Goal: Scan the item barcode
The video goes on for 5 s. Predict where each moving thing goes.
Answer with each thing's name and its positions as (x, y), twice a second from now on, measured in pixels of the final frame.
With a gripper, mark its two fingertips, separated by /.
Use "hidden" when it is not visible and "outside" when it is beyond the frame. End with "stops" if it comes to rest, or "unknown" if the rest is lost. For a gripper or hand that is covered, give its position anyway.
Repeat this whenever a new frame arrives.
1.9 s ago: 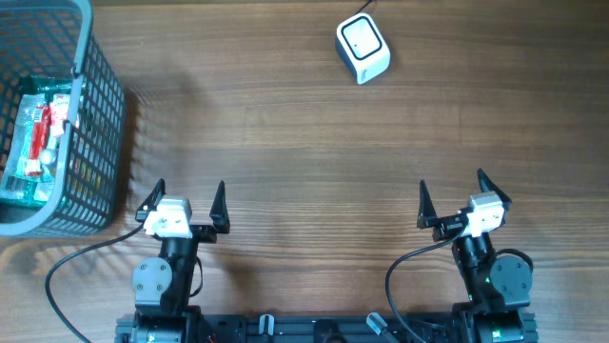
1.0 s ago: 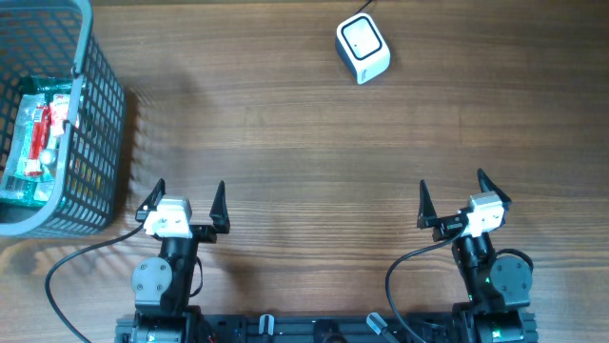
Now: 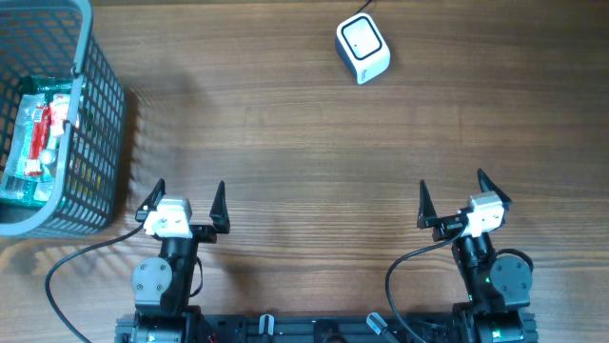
small yellow bottle with silver cap: (63, 165) (63, 165) (63, 165) (63, 165) (63, 165) hidden hidden hidden hidden (338, 109) (345, 121)
robot's left gripper: (168, 180)/(218, 183) (160, 170)/(214, 175) (104, 120)/(175, 117) outside/(45, 67) outside/(44, 130) (40, 174)/(79, 146) (63, 167)/(75, 159) outside (77, 17)/(93, 11) (299, 72)/(313, 73) (339, 107)/(352, 108)

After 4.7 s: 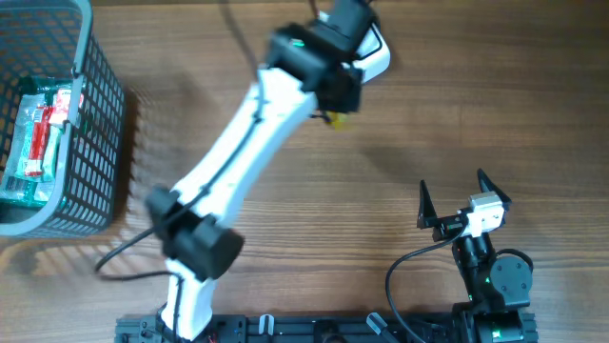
small yellow bottle with silver cap: (338, 109) (350, 129) (362, 148) (359, 152) (357, 152) (357, 152) (357, 152) (360, 156) (367, 161) stops
robot's left gripper: (333, 99)/(346, 100) (345, 103)/(358, 104) (364, 141)/(376, 144) (350, 137)/(395, 146) (310, 81)/(355, 79) (345, 141)/(385, 139) (346, 142)/(373, 136) (361, 143)/(373, 142) (358, 147)/(388, 150) (343, 126)/(392, 133) (262, 50)/(320, 50)

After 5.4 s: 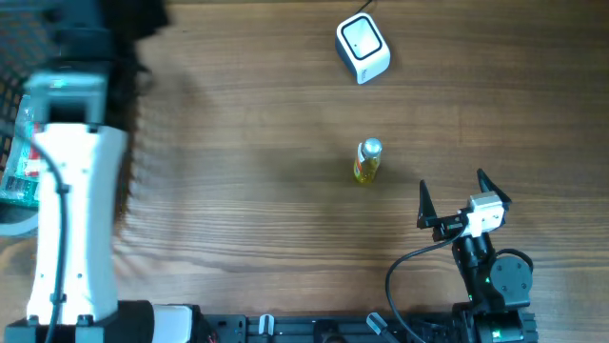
green-lidded jar: hidden (80, 122) (80, 122) (80, 122) (80, 122) (74, 117) (65, 109) hidden hidden (298, 143) (325, 152)
robot's left gripper: (55, 5)/outside outside (23, 101)/(70, 82) (55, 118)/(98, 105) (63, 122)/(99, 111) (74, 121)/(91, 115) outside/(24, 55) (4, 29)/(36, 21) (197, 111)/(221, 105) (290, 128)/(312, 125) (318, 138)/(339, 135)

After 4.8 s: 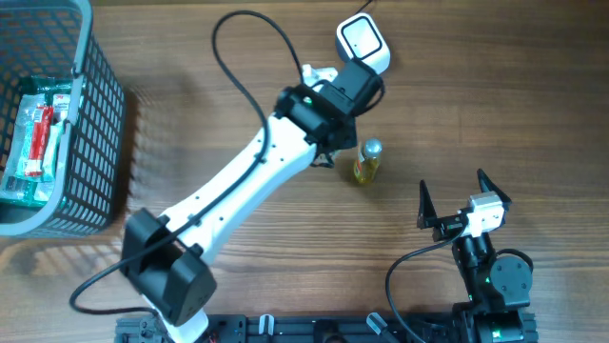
green-lidded jar: (325, 147) (325, 160) (324, 171) stops
robot's left gripper: (315, 132)/(337, 130) (320, 144)/(340, 142) (314, 162)/(333, 160) (310, 167)/(347, 163) (310, 146)/(349, 143) (281, 99)/(317, 104) (70, 18)/(120, 2) outside (12, 134)/(58, 115) (32, 150)/(77, 136) (32, 154)/(77, 141)

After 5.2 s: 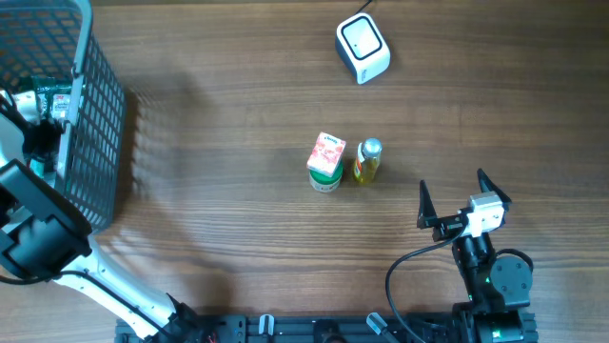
large green and white pouch: (42, 143) (42, 143) (42, 143) (41, 140) (18, 98) (108, 77) (247, 121) (268, 149) (264, 154) stops
red stick sachet: hidden hidden (38, 142) (37, 139) hidden hidden hidden (266, 142) stops
small mint-green packet: (47, 152) (47, 152) (47, 152) (45, 148) hidden hidden hidden (271, 150) (272, 155) stops
robot's left gripper: (31, 153)/(76, 140) (14, 145)/(63, 132) (31, 158)/(76, 147) (51, 151)/(53, 150) outside (95, 55)/(97, 55) (244, 125)/(246, 125) (269, 154)/(271, 153) (260, 161)/(284, 158) (250, 144)/(293, 141) (184, 125)/(227, 108)

